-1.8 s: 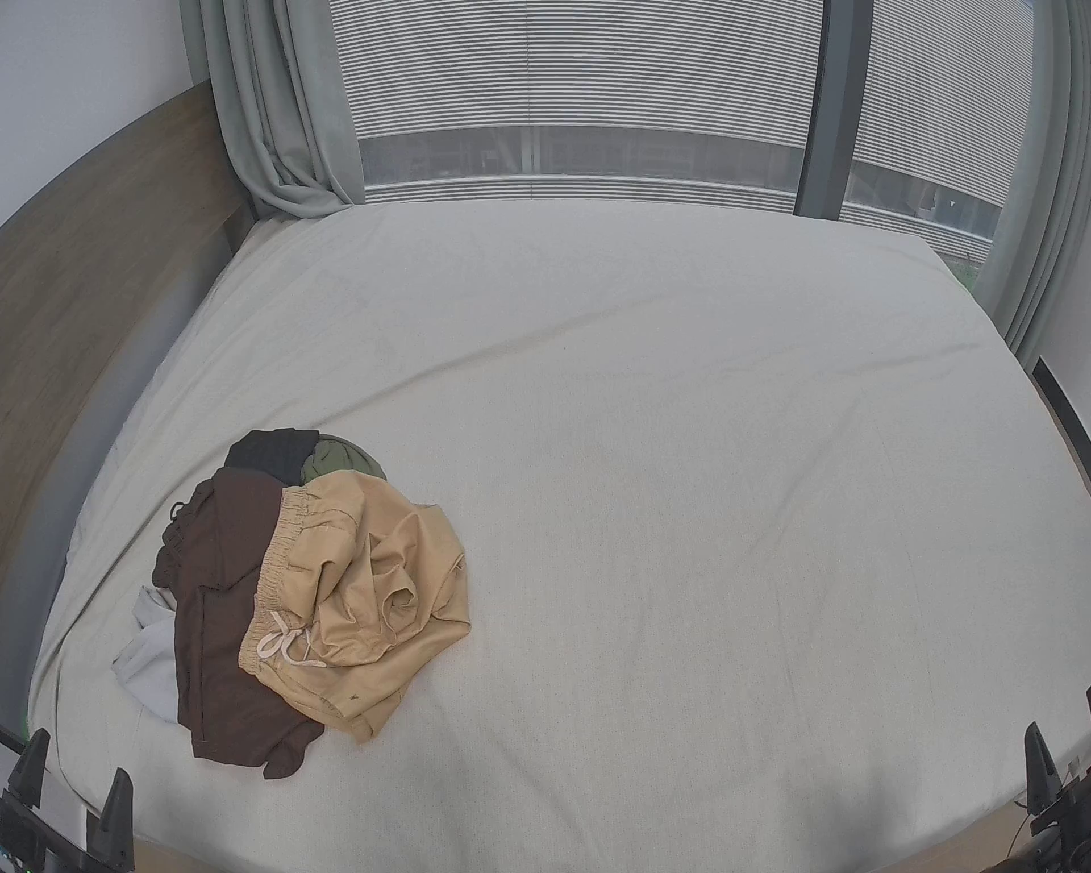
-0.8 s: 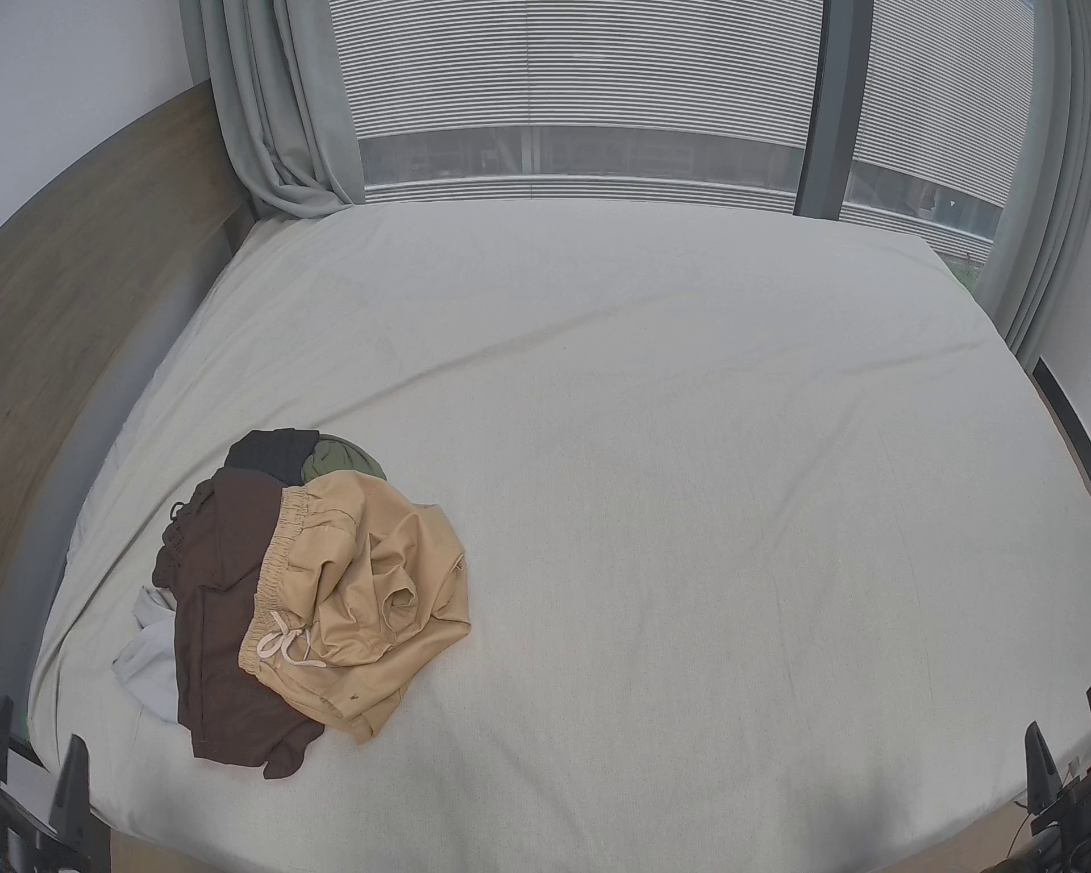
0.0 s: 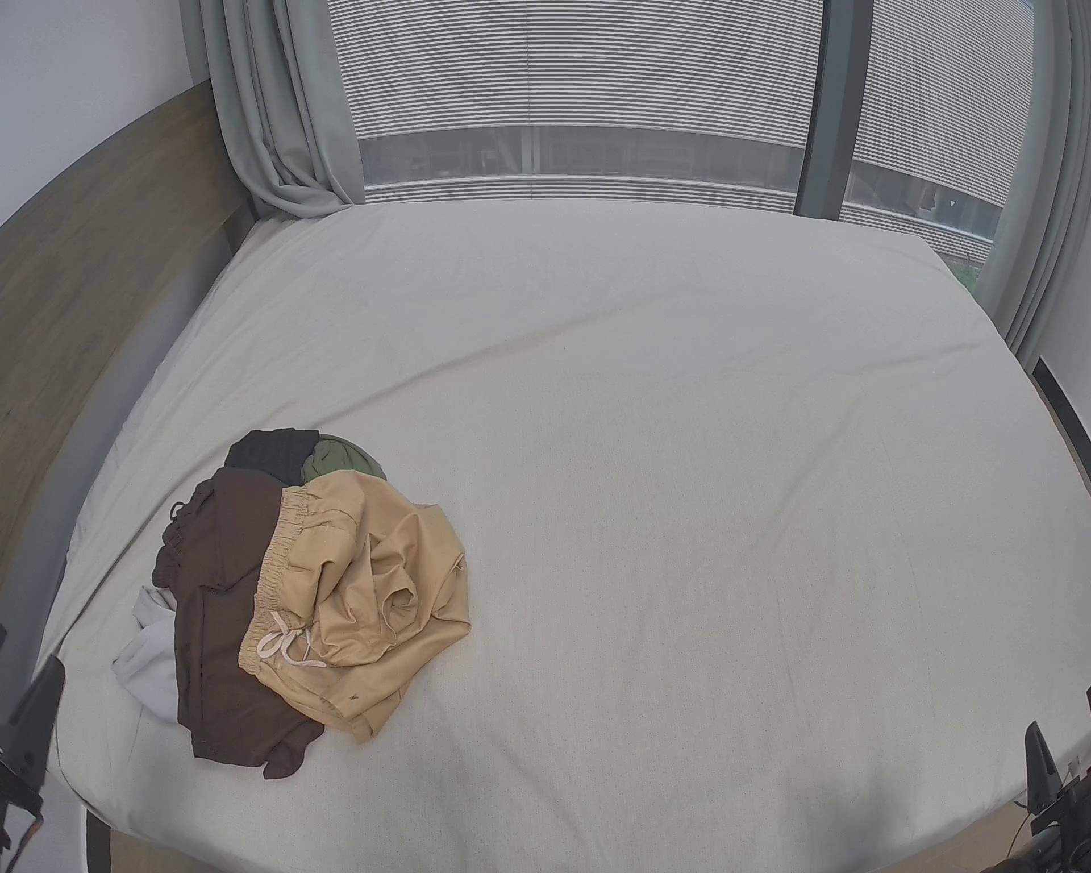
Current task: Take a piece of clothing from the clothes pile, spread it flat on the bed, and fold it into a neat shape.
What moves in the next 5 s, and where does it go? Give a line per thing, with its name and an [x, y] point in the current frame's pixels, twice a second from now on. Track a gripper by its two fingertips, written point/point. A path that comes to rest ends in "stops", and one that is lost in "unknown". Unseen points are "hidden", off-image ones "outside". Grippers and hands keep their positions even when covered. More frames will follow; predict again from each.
robot's left gripper: [3, 627]/[56, 663] [18, 563]/[60, 572] [50, 527]/[100, 524] [88, 507]/[136, 498] [138, 491]/[185, 476] [166, 517]/[206, 494] [186, 521]/[225, 494] [201, 523]/[240, 494] [227, 519]/[262, 489] [254, 522]/[290, 492] [282, 524]/[320, 495]

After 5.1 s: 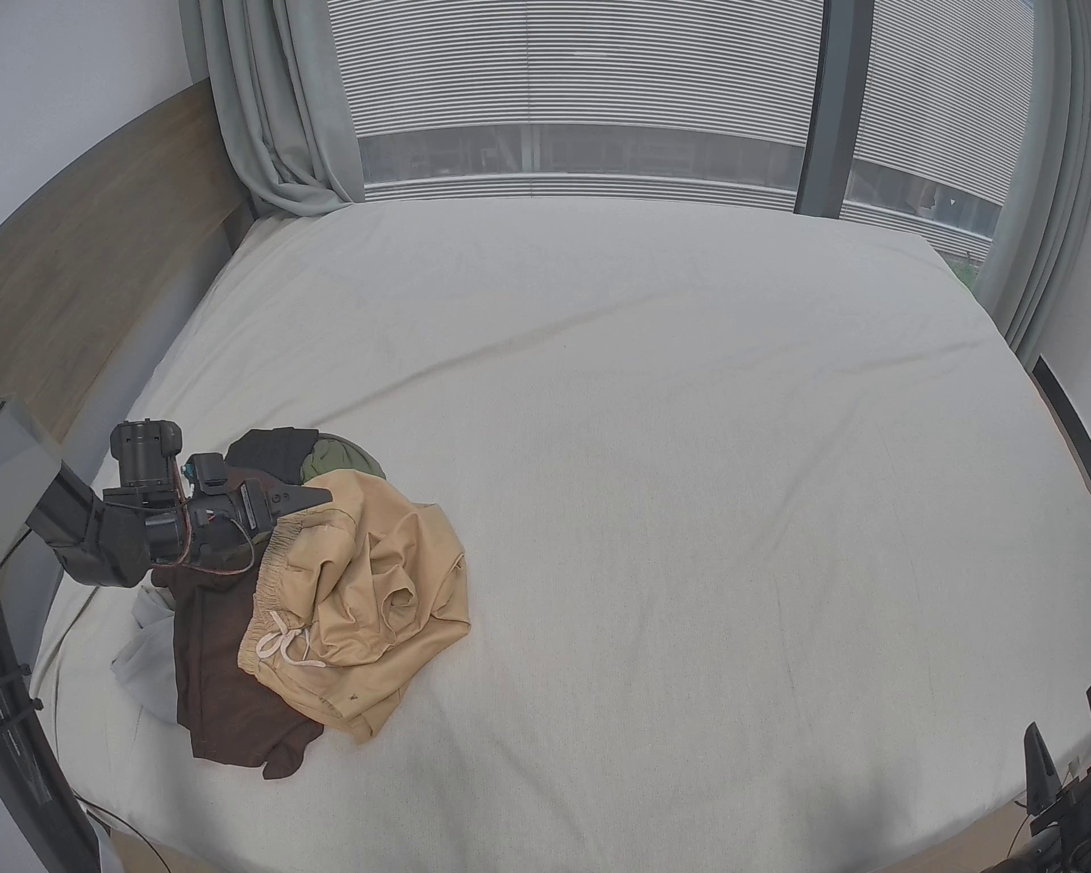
tan drawstring shorts: [355, 600] [355, 600] [355, 598] [356, 596] [358, 594] [361, 594] [397, 592] [408, 590] [431, 582] [474, 569] [521, 555]
robot's left gripper: [288, 524]/[326, 495] [303, 530]/[342, 502] [323, 525]/[327, 522] [324, 517]/[326, 514] [309, 496]/[311, 492] [311, 500]/[312, 497] [331, 451]/[331, 445] [366, 398]/[364, 392] [396, 361]/[394, 354] [447, 319]/[445, 311] [512, 256]/[510, 247]

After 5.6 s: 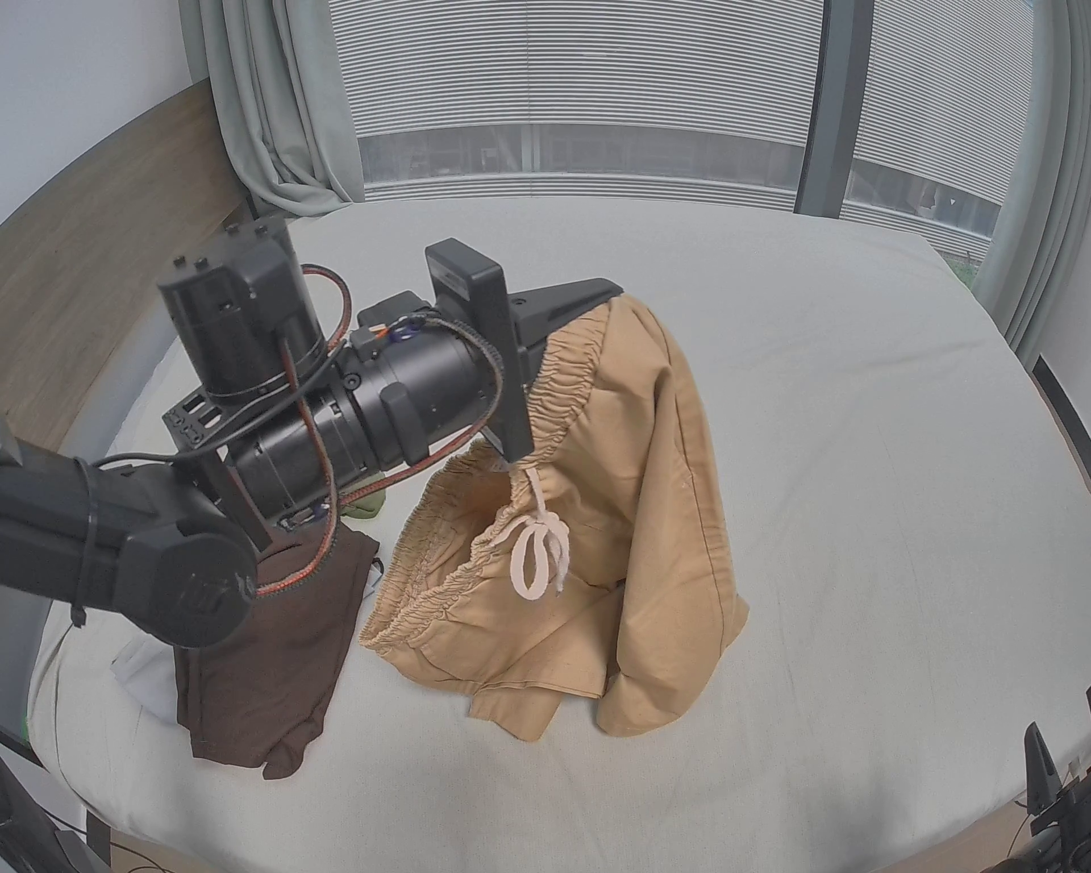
tan drawstring shorts: [578, 539] [633, 517] [681, 498] [680, 511] [636, 544] [584, 577] [562, 610] [558, 614] stops
robot's left gripper: [614, 294]/[613, 285] [678, 246]/[677, 236] [751, 176]/[748, 165] [753, 257]/[751, 247] [648, 338]/[648, 329] [533, 420]/[533, 413] [464, 534]/[466, 531] [422, 591]/[425, 590] stops
robot's right gripper: [1036, 720]/outside [1036, 720]/outside [1036, 720]/outside [1036, 720]/outside [1036, 720]/outside [1036, 720]/outside [1036, 720]/outside [1034, 722]/outside [1040, 716]/outside outside [1057, 439]/[1076, 445]

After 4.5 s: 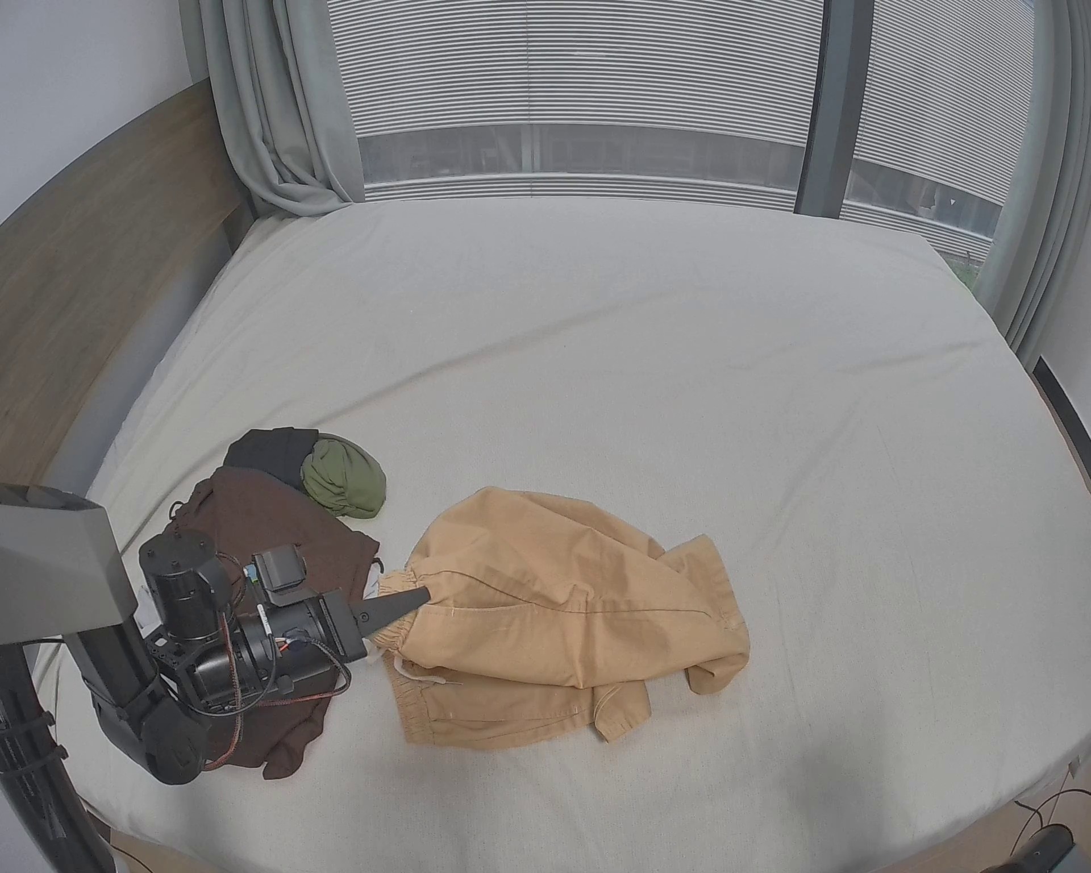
robot's left gripper: [423, 593]/[425, 592] [422, 588]/[425, 587] [421, 582]/[423, 582] [419, 577]/[421, 576] [418, 574]/[421, 573] [403, 564]/[405, 564] [400, 562]/[402, 561] [392, 552]/[394, 551] stops
robot's right gripper: outside [1057, 439]/[1076, 445] [928, 395]/[968, 401] [850, 479]/[892, 485] [798, 510]/[842, 521] [763, 552]/[806, 566] [738, 572]/[781, 588] [724, 602]/[766, 619] [708, 594]/[746, 620] [725, 613]/[727, 614] [736, 586]/[738, 587]

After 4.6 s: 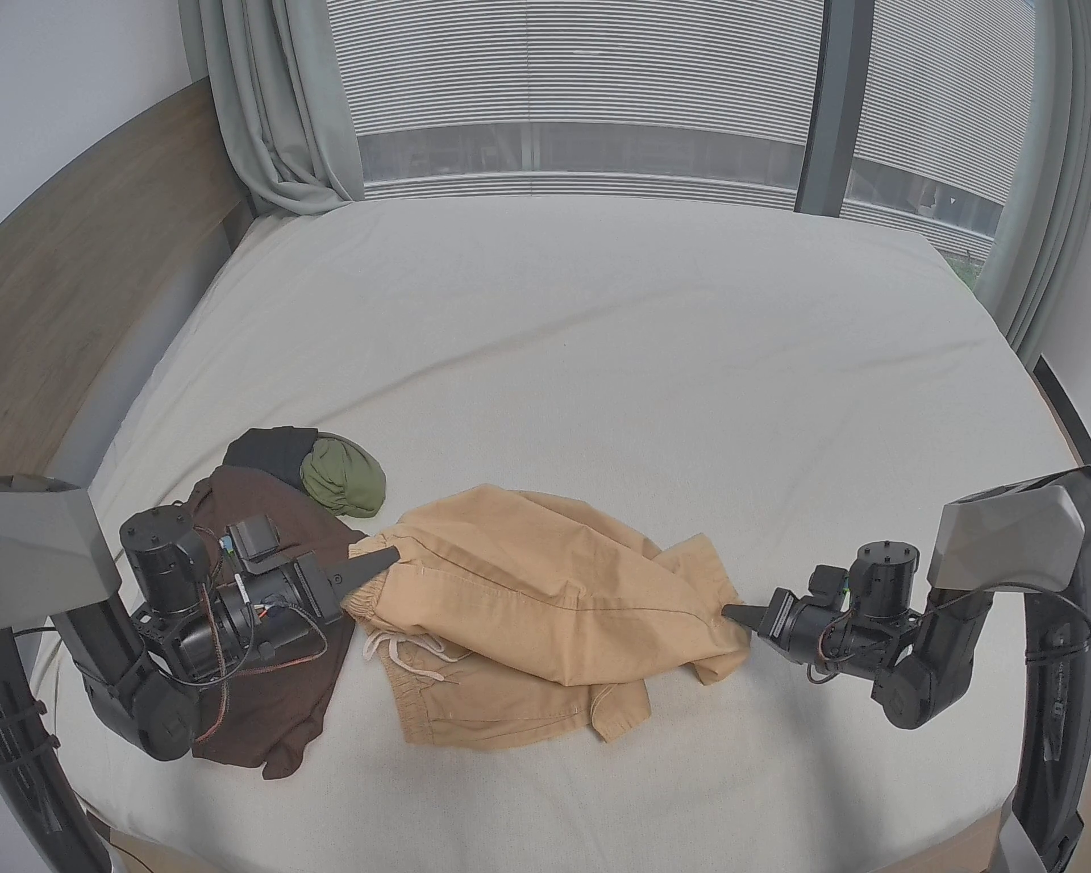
tan drawstring shorts: [544, 614] [543, 616] [542, 617] [542, 617] [541, 617] [540, 614] [541, 609] [547, 600] [552, 587] [557, 573] [564, 558]
robot's left gripper: [392, 553]/[394, 552] [393, 557]/[395, 556] [387, 554]/[389, 553] [388, 554]/[390, 553] [389, 554]/[391, 553] [388, 553]/[391, 552] [388, 542]/[391, 541] [387, 524]/[388, 523] [385, 503]/[387, 503] [377, 479]/[379, 479] [365, 462]/[367, 462]
robot's right gripper: [726, 608]/[728, 609] [736, 588]/[738, 589] [720, 612]/[728, 619] [696, 614]/[724, 636] [676, 617]/[705, 637] [691, 620]/[692, 621] [709, 584]/[710, 585] [729, 544]/[730, 545] [750, 511]/[751, 512] [782, 480]/[783, 481] [815, 455]/[816, 456]

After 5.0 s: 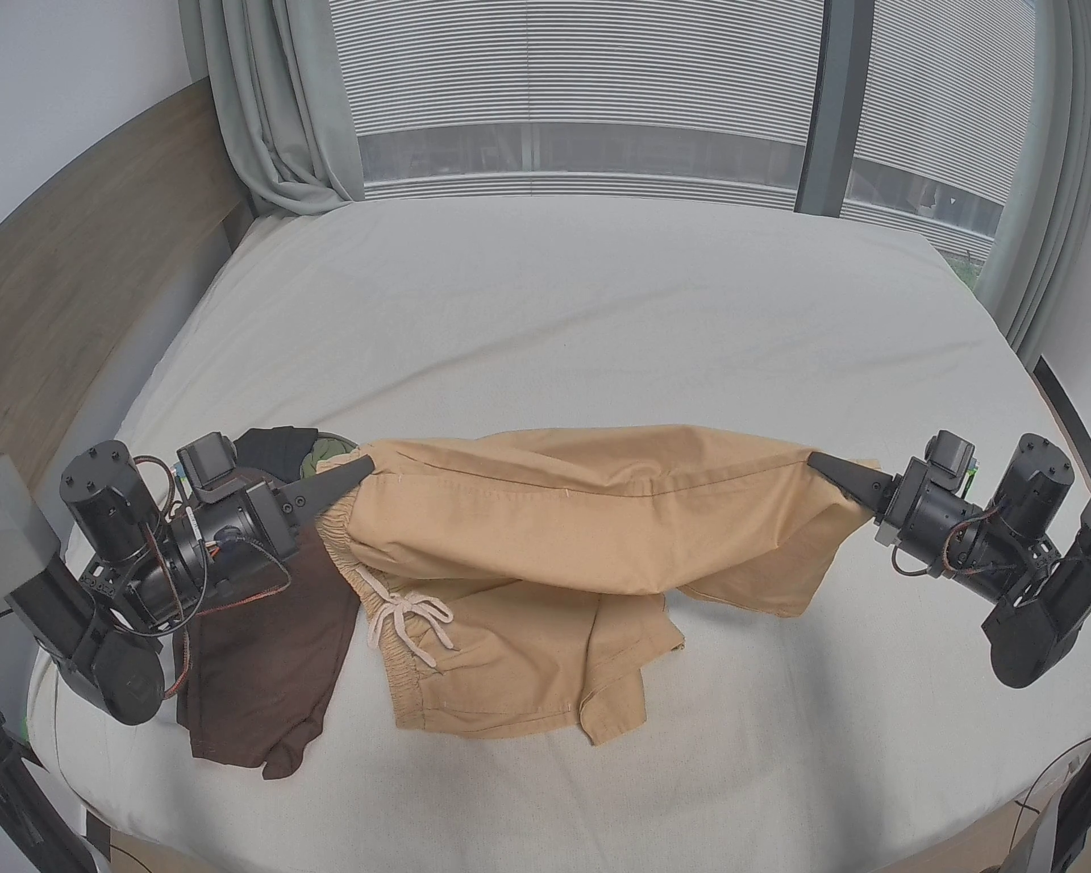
tan drawstring shorts: [564, 558] [572, 552] [580, 546] [579, 546] [578, 546] [572, 537] [568, 528] [568, 525] [568, 525] [566, 528] [557, 542]
robot's left gripper: [365, 462]/[367, 462] [353, 451]/[355, 451] [351, 442]/[353, 441] [352, 440]/[354, 439] [349, 435]/[351, 434] [345, 426]/[347, 425] [358, 390]/[360, 389] [372, 391]/[375, 390] [384, 384]/[386, 383] [386, 383]/[388, 382] [375, 420]/[410, 391]
robot's right gripper: [815, 455]/[816, 456] [837, 442]/[837, 443] [856, 428]/[857, 429] [858, 428]/[859, 430] [855, 429]/[855, 430] [832, 407]/[832, 408] [811, 398]/[812, 400] [794, 396]/[795, 398] [790, 398]/[791, 399] [785, 396]/[786, 397] [779, 395]/[796, 415]

